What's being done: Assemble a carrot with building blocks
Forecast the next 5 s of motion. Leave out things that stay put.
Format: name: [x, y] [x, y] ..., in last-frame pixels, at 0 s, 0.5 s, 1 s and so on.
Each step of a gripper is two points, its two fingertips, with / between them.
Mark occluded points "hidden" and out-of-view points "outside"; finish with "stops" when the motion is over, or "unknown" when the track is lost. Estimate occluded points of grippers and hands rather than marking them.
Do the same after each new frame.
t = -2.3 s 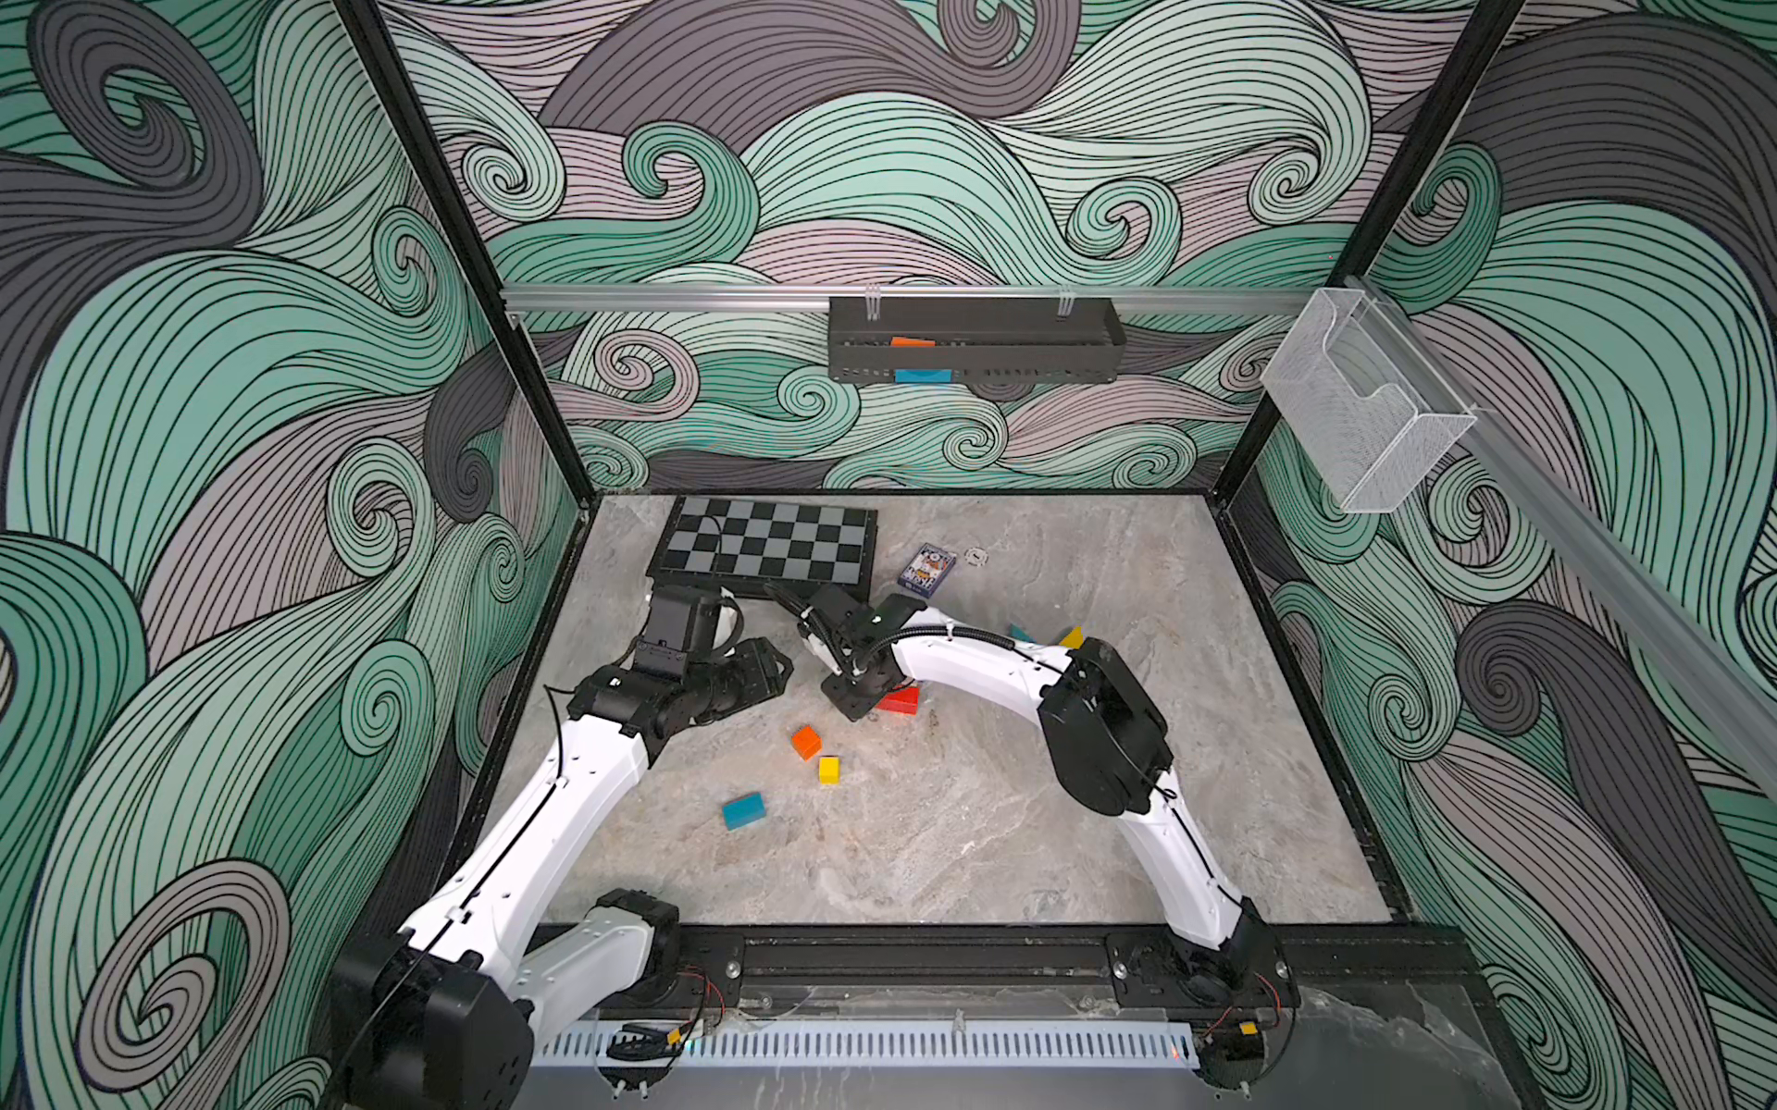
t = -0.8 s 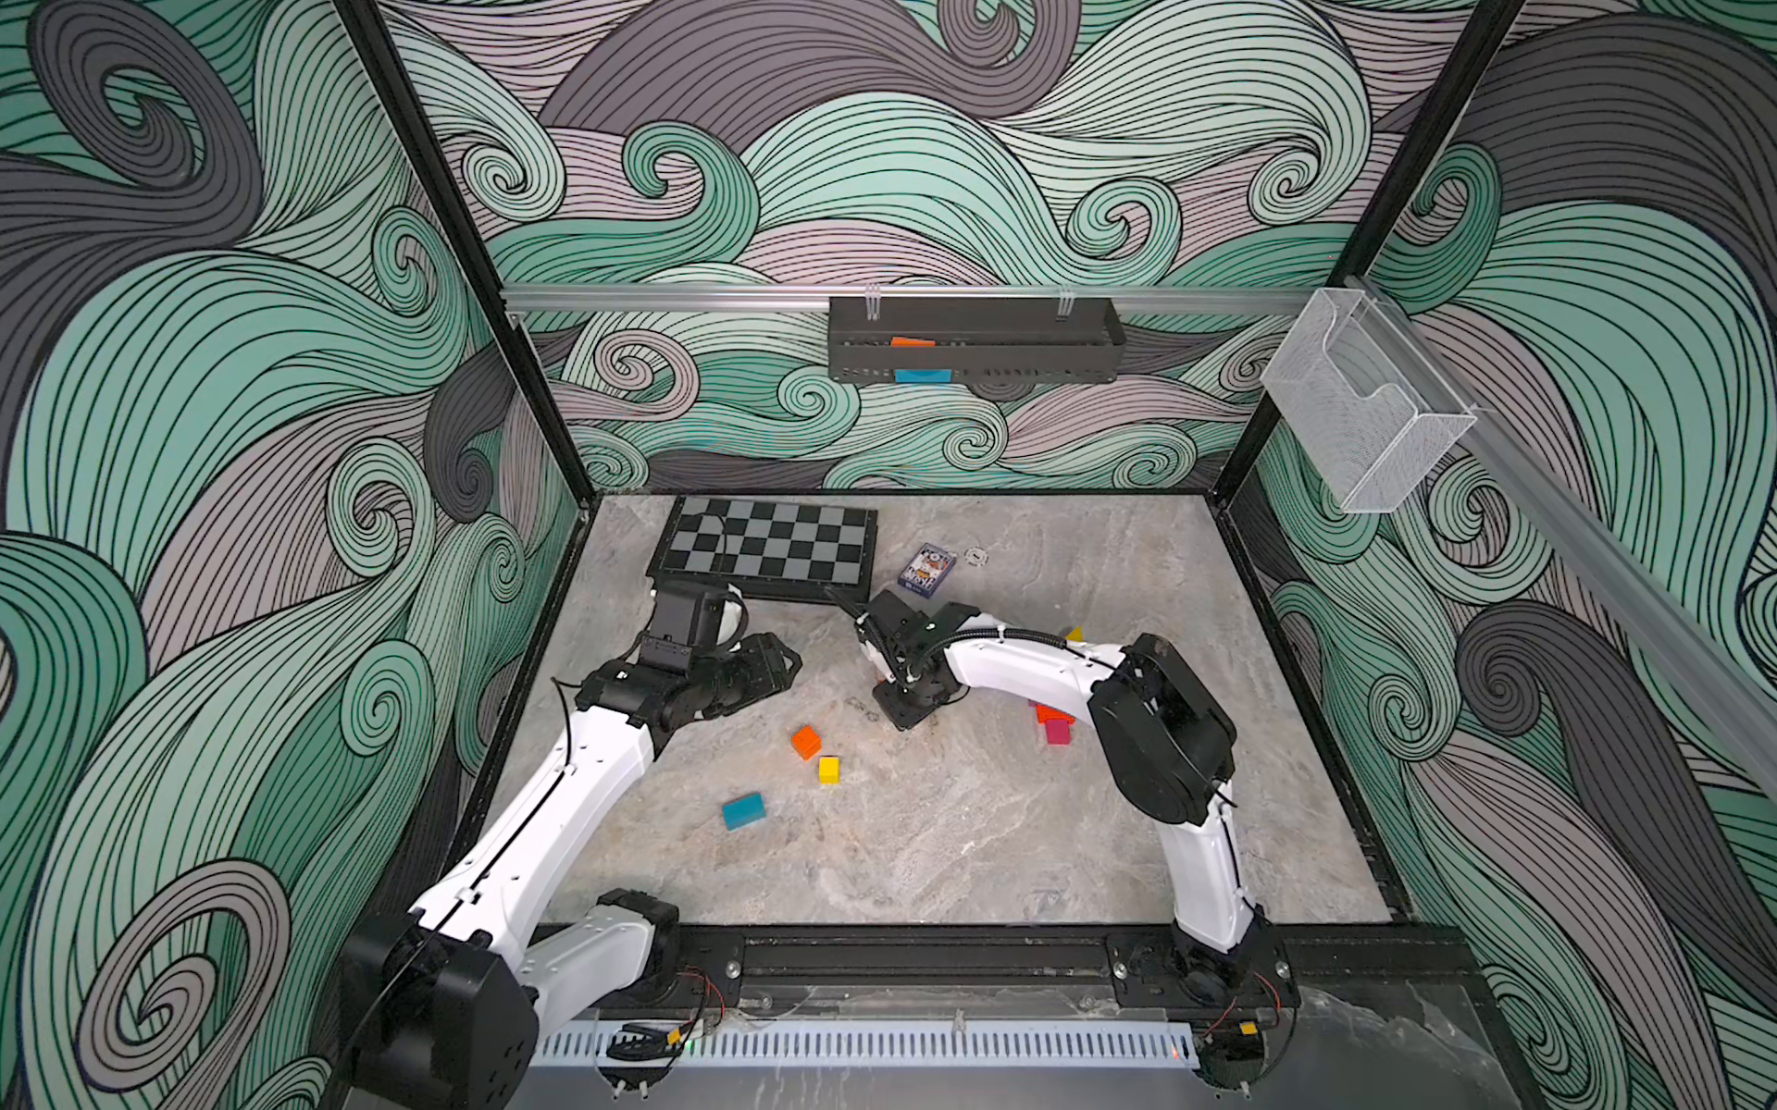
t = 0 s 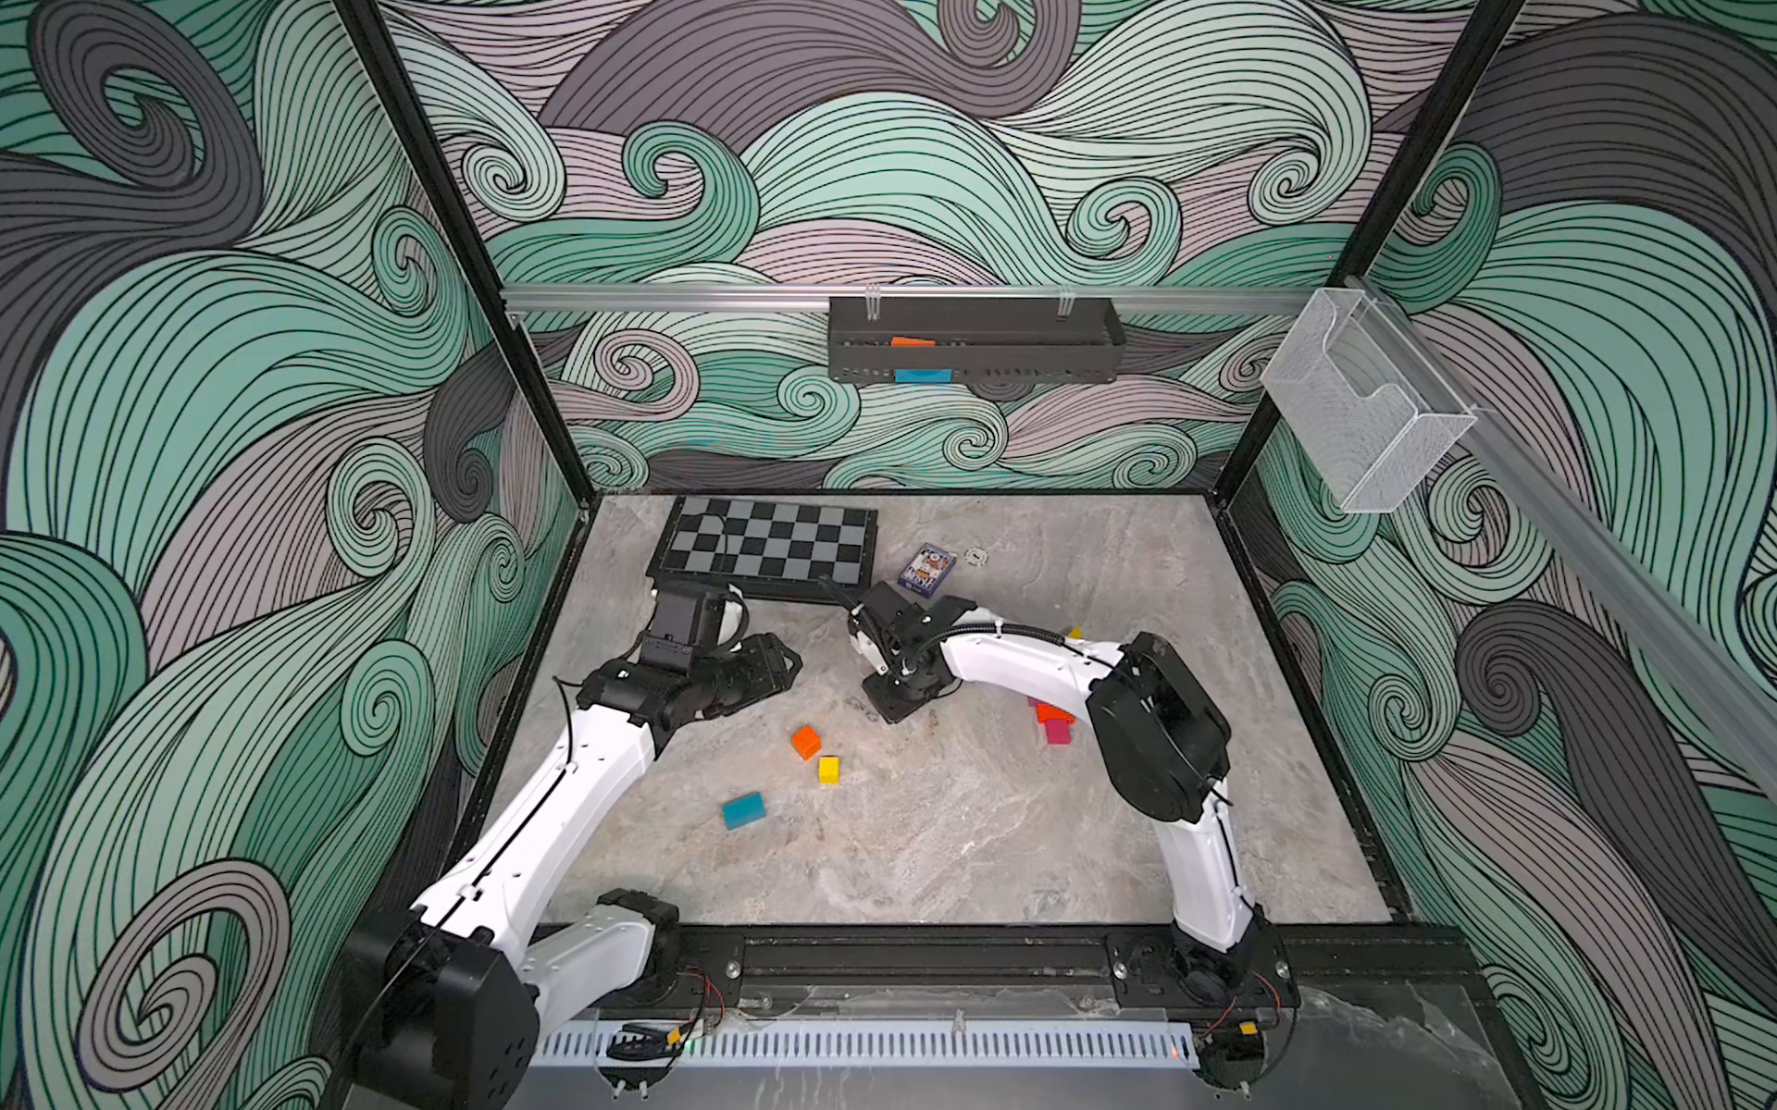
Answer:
left gripper: [794, 674]/[797, 655] [794, 674]/[797, 655] [797, 674]/[800, 655] [801, 674]/[806, 655] [820, 680]/[825, 666] [839, 676]/[843, 666] [856, 666]/[859, 657] [872, 663]/[872, 655] [872, 663]/[872, 655] [872, 675]/[872, 667] [863, 678]/[865, 668]
right gripper: [883, 713]/[894, 721] [875, 705]/[886, 713] [888, 659]/[899, 664] [919, 633]/[930, 639] [930, 643]/[941, 648] [940, 648]/[951, 653] [947, 649]/[958, 655] [947, 650]/[958, 655] [947, 652]/[958, 658] stops

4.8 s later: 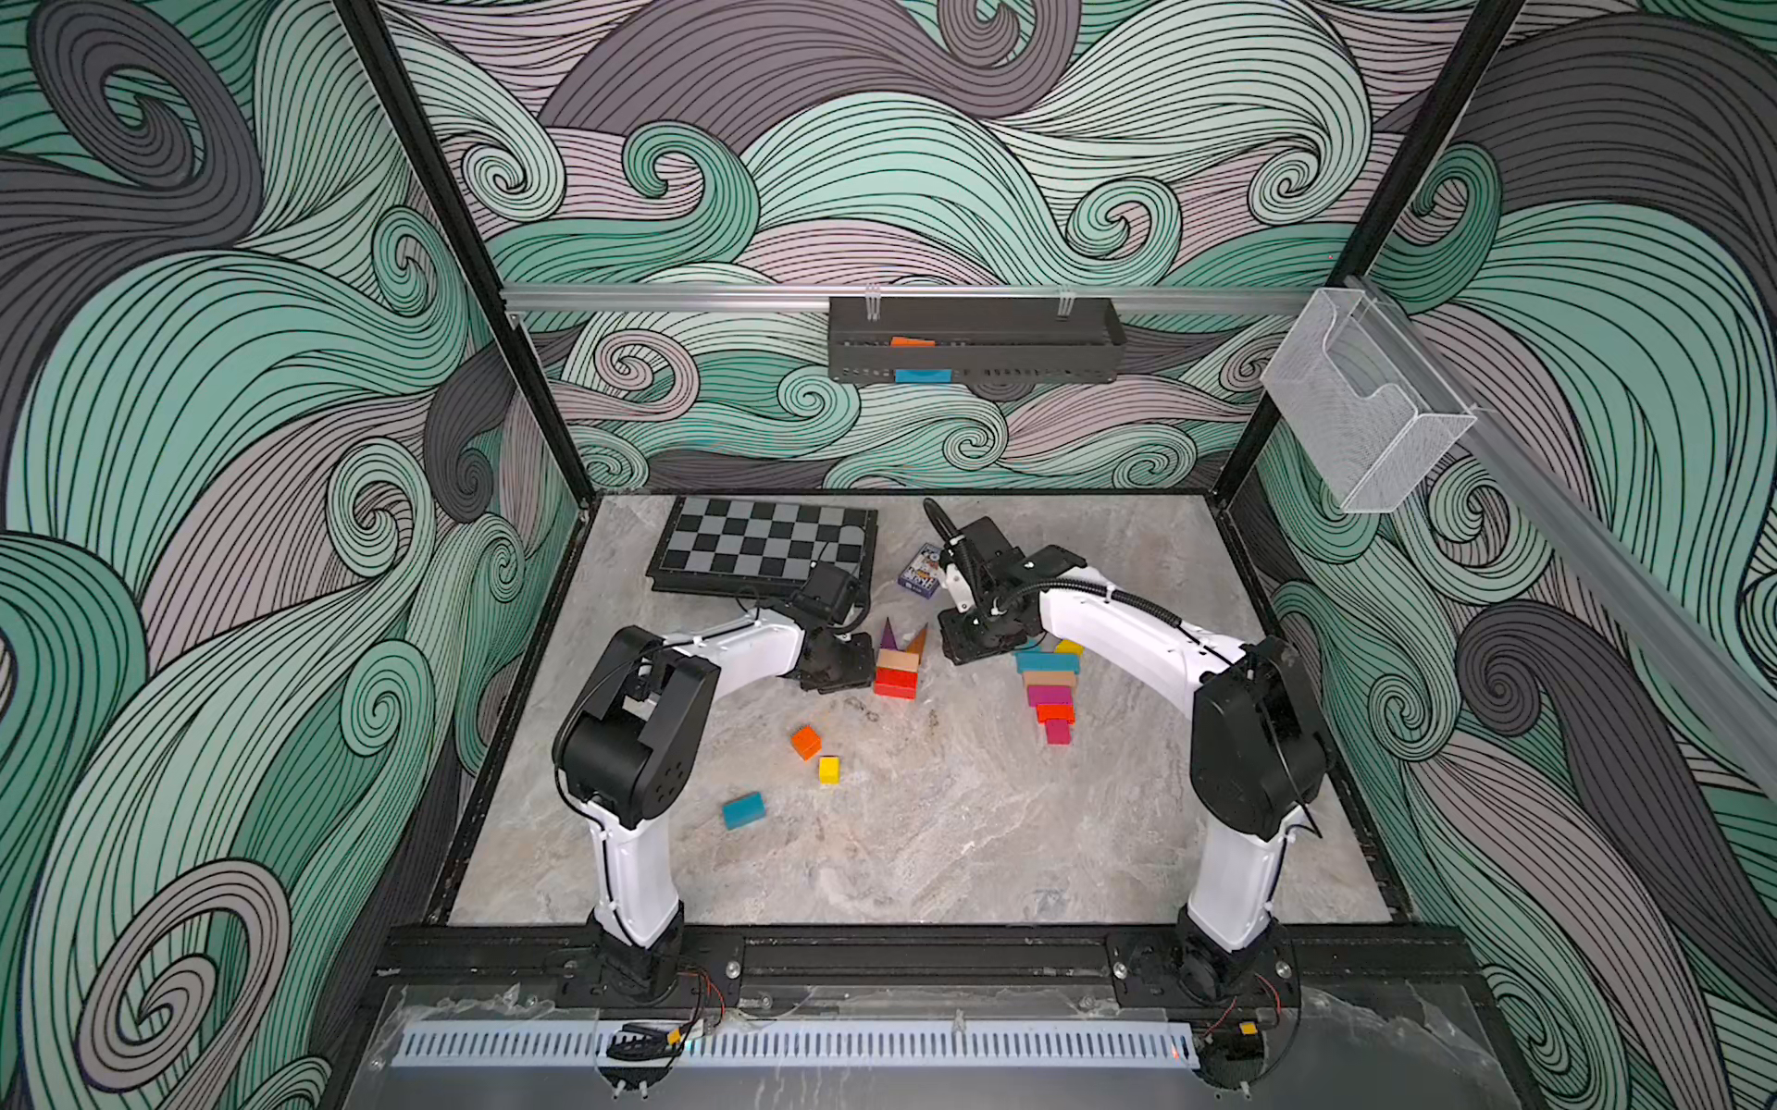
teal rectangular block: [744, 810] [744, 810] [744, 810] [744, 810] [744, 810] hidden hidden [841, 719] [856, 719] [878, 718] [884, 714]
left gripper: [872, 683]/[872, 674] [850, 670]/[854, 658] [789, 720]/[809, 702] [728, 806]/[768, 784] [727, 821]/[770, 803] [728, 821]/[770, 805] [731, 808]/[773, 794] [792, 747]/[834, 742] [837, 718]/[878, 719] [858, 716]/[900, 718] [865, 712]/[907, 715]
right gripper: [947, 658]/[958, 663] [929, 665]/[942, 678] [907, 679]/[925, 700] [904, 697]/[929, 726] [916, 698]/[942, 729] [919, 697]/[944, 727] [919, 695]/[944, 725] [941, 670]/[968, 698] [956, 655]/[984, 683] stops

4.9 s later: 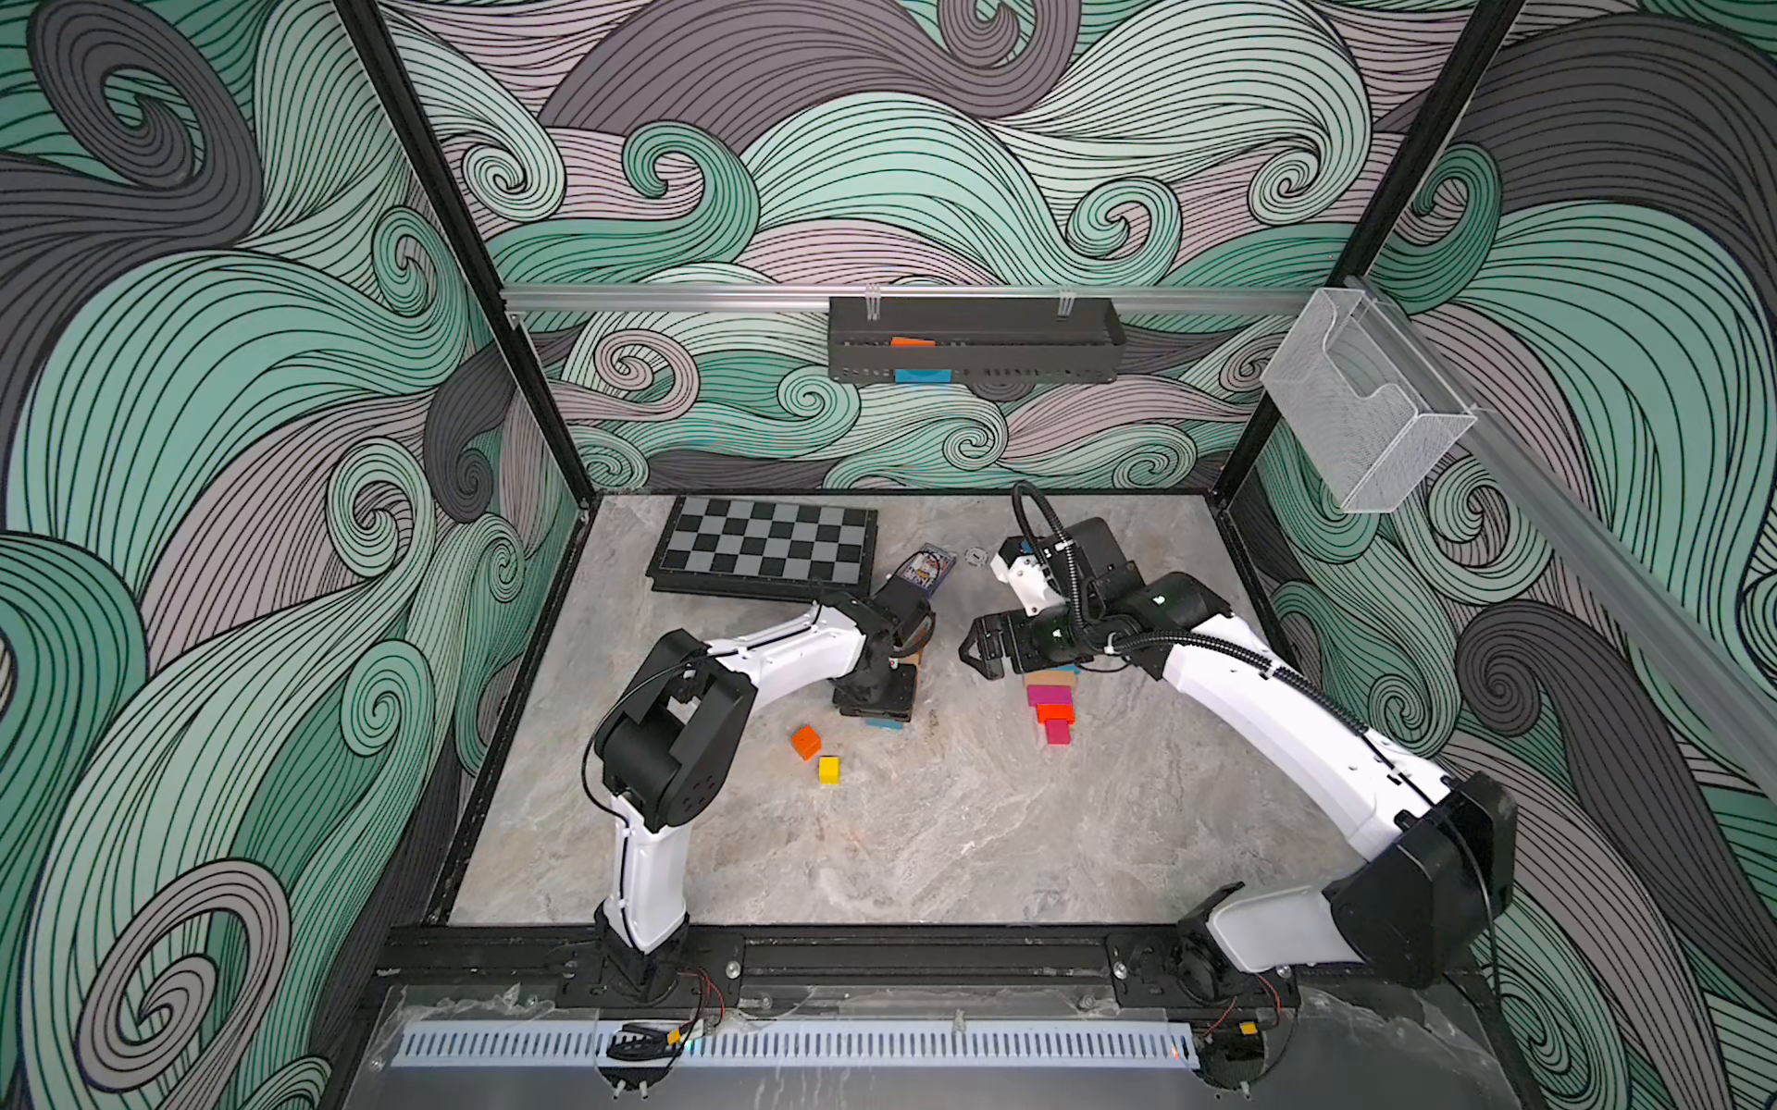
small orange block: [805, 741] [805, 741] [805, 741] [805, 741] [805, 741] [806, 743] [815, 738] [845, 719] [868, 729] stops
left gripper: [863, 713]/[905, 716] [869, 708]/[911, 713] [867, 708]/[913, 713] [852, 701]/[898, 705] [811, 718]/[854, 715] [787, 745]/[823, 737] [799, 734]/[829, 730] [829, 713]/[860, 712] [854, 719]/[884, 724] stops

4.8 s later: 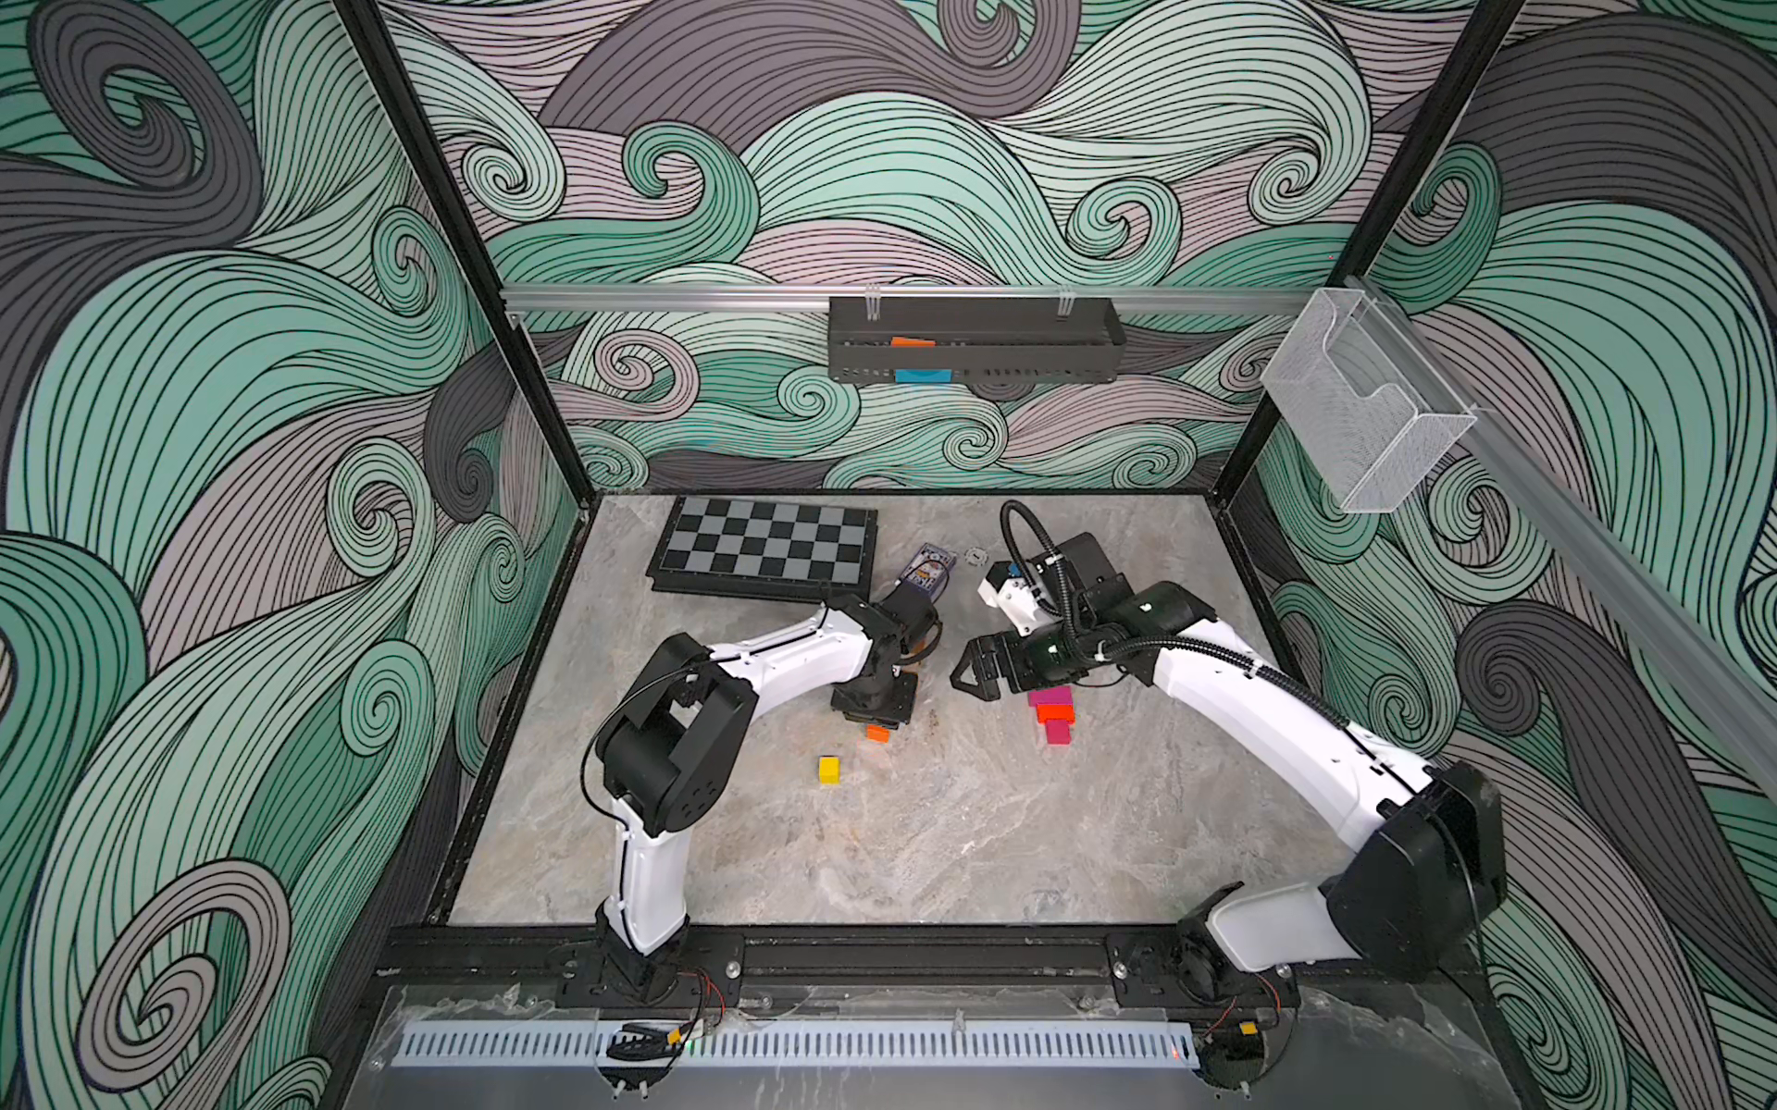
yellow cube: [827, 769] [827, 769] [827, 769] [827, 769] [827, 769] [847, 769] [872, 752] [872, 752] [872, 752] hidden hidden
left gripper: [861, 721]/[891, 724] [858, 721]/[897, 724] [838, 740]/[879, 743] [808, 771]/[850, 774] [816, 769]/[844, 771] [836, 766]/[861, 769] [861, 744]/[886, 749] [860, 743]/[888, 748] [854, 745]/[883, 750] [849, 774]/[865, 774] [855, 771]/[869, 771]

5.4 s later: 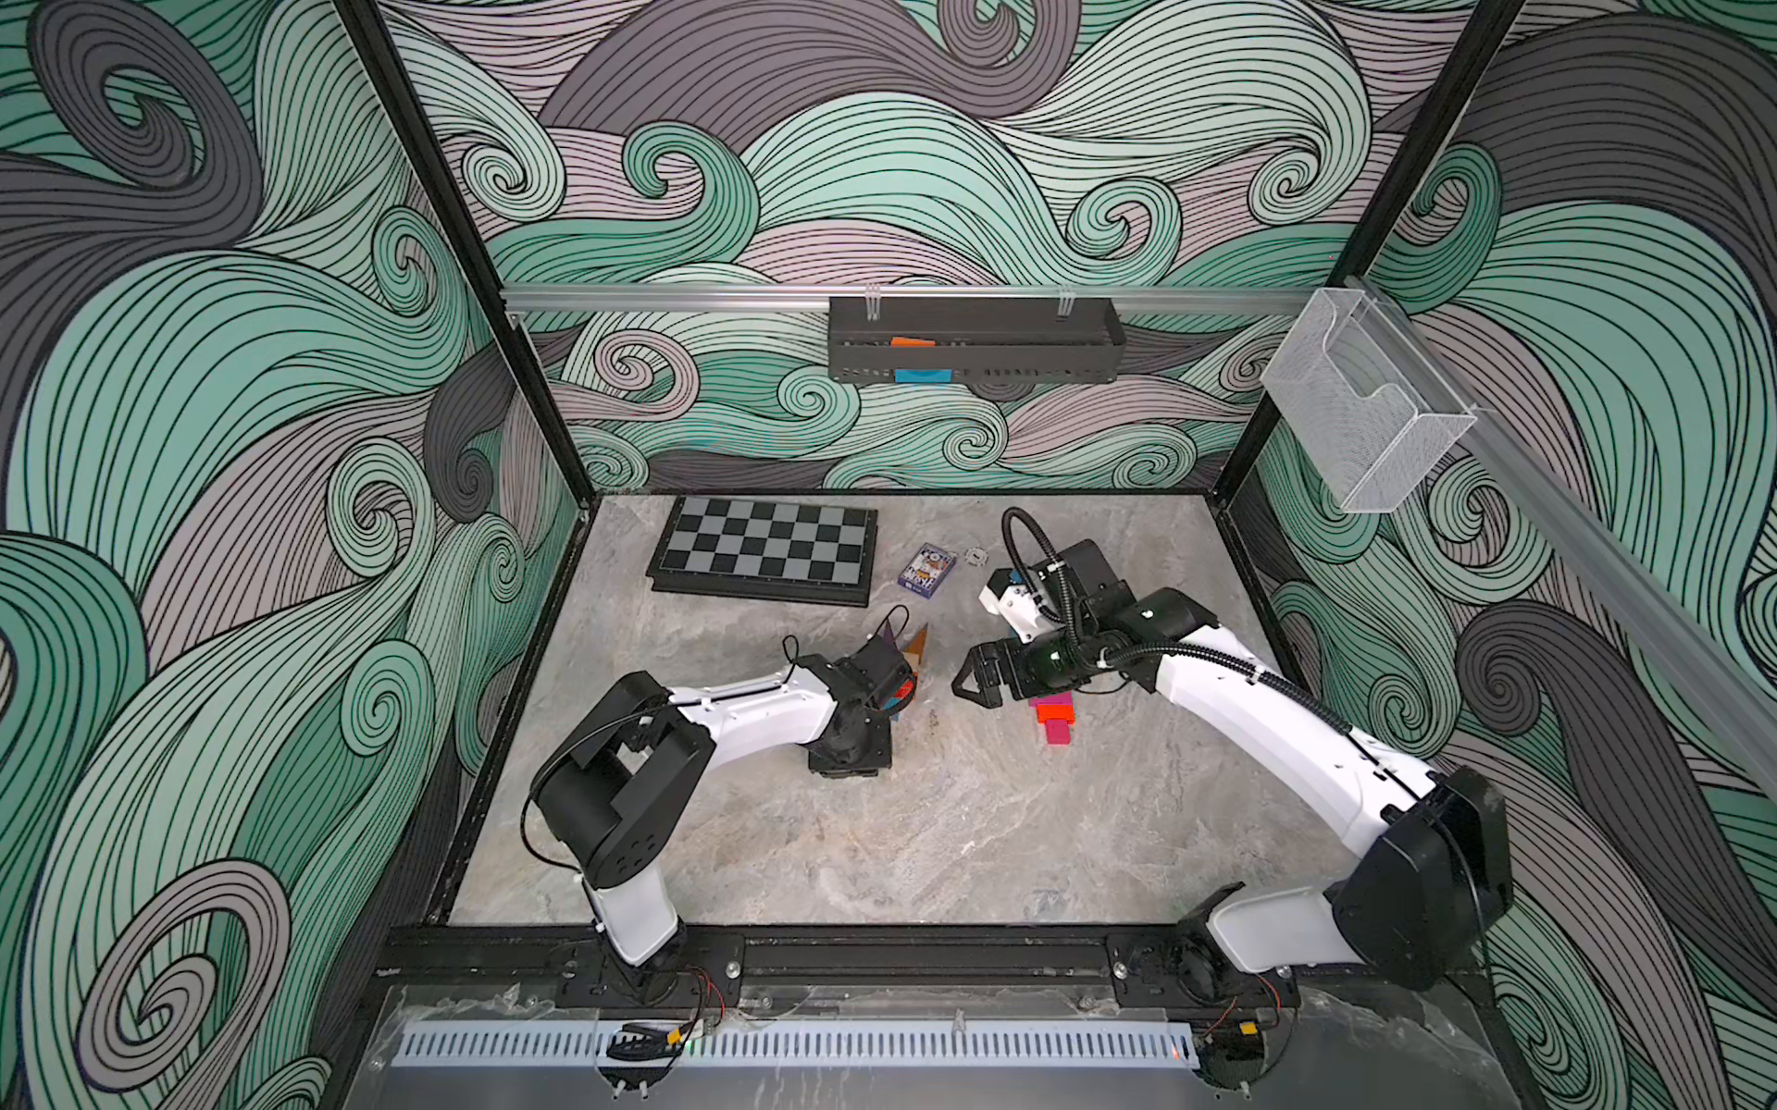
left gripper: [855, 769]/[869, 769] [860, 764]/[873, 764] [863, 759]/[877, 759] [866, 758]/[880, 758] [840, 732]/[854, 727] [837, 716]/[850, 710] [842, 704]/[854, 698] [847, 694]/[858, 689] [852, 697]/[863, 691] stops

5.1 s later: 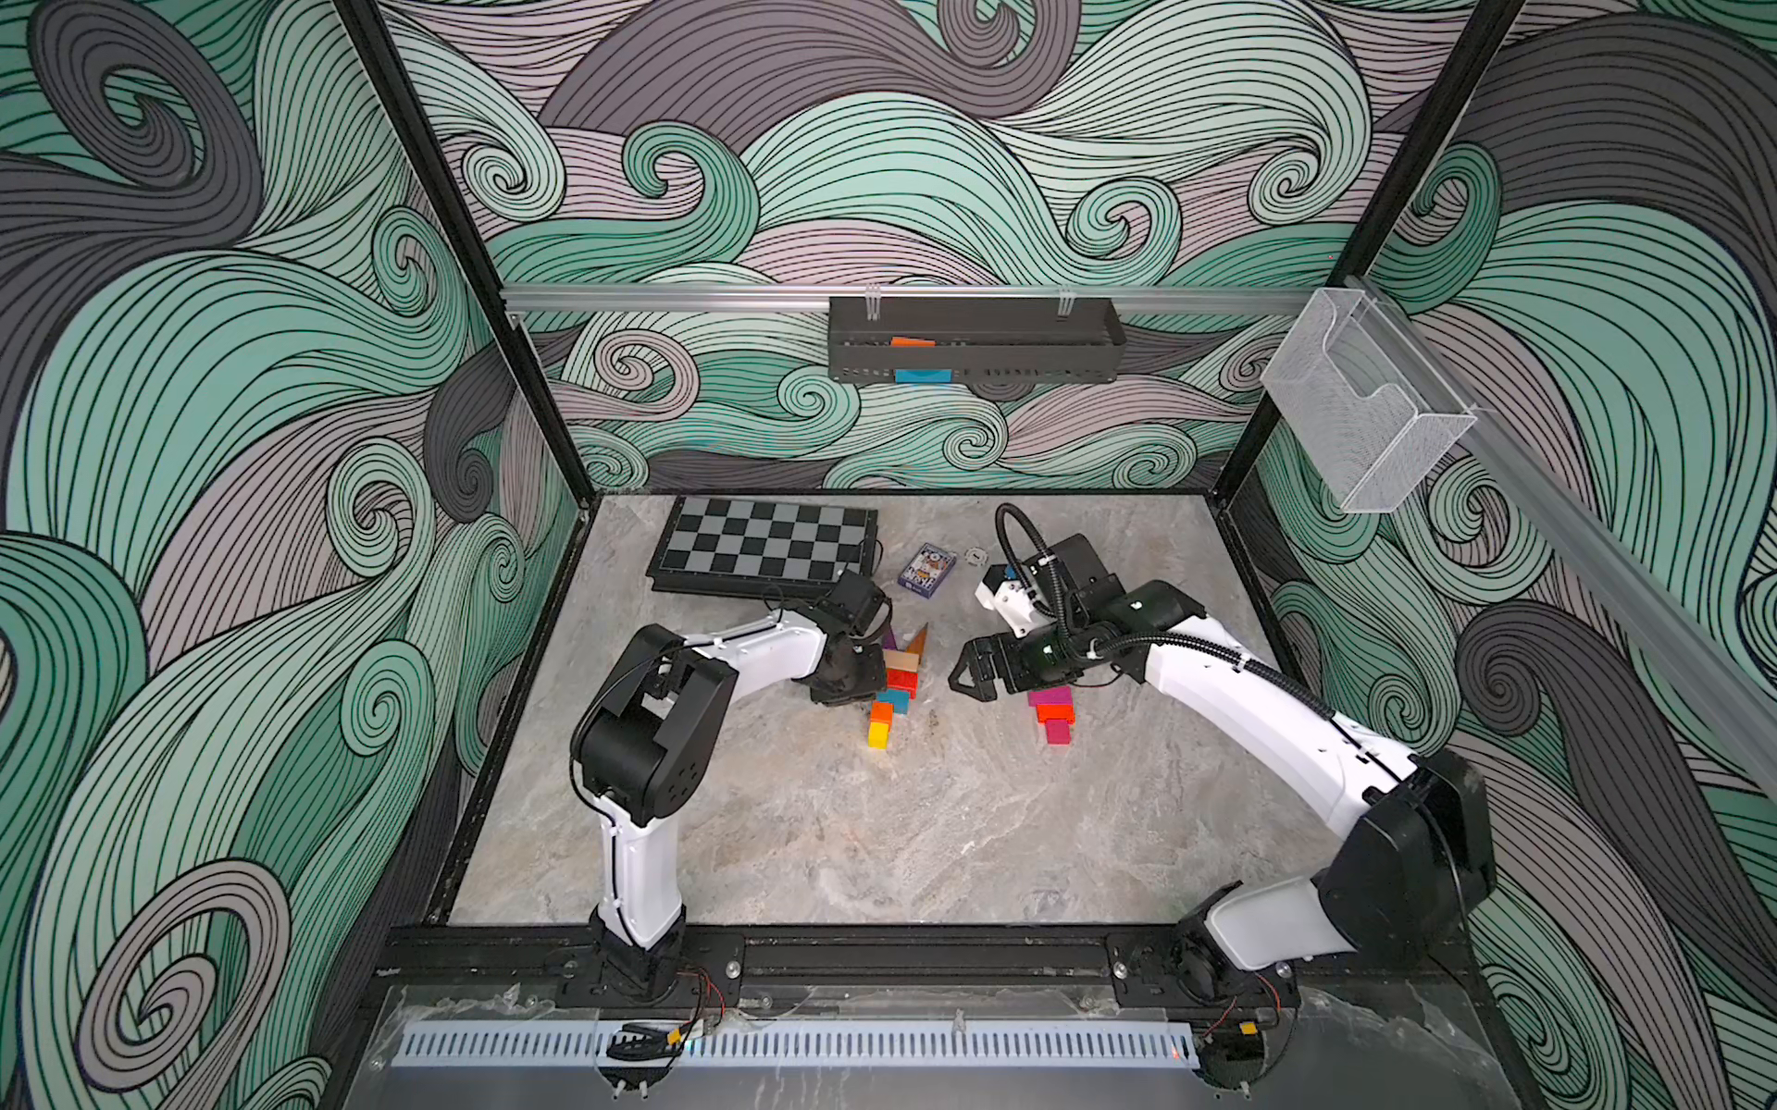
left gripper: [863, 699]/[875, 694] [859, 704]/[870, 698] [852, 715]/[863, 709] [862, 721]/[873, 716] [865, 724]/[876, 718] [859, 736]/[870, 730] [863, 735]/[875, 730] [856, 718]/[867, 712] [847, 691]/[858, 685] stops
right gripper: [950, 680]/[983, 702] [950, 680]/[983, 702] [950, 680]/[983, 702] [950, 680]/[983, 702] [949, 680]/[982, 702] [947, 682]/[981, 704] [944, 685]/[977, 705] [945, 683]/[965, 695] [942, 683]/[954, 692] [923, 681]/[934, 692] [919, 677]/[930, 688]

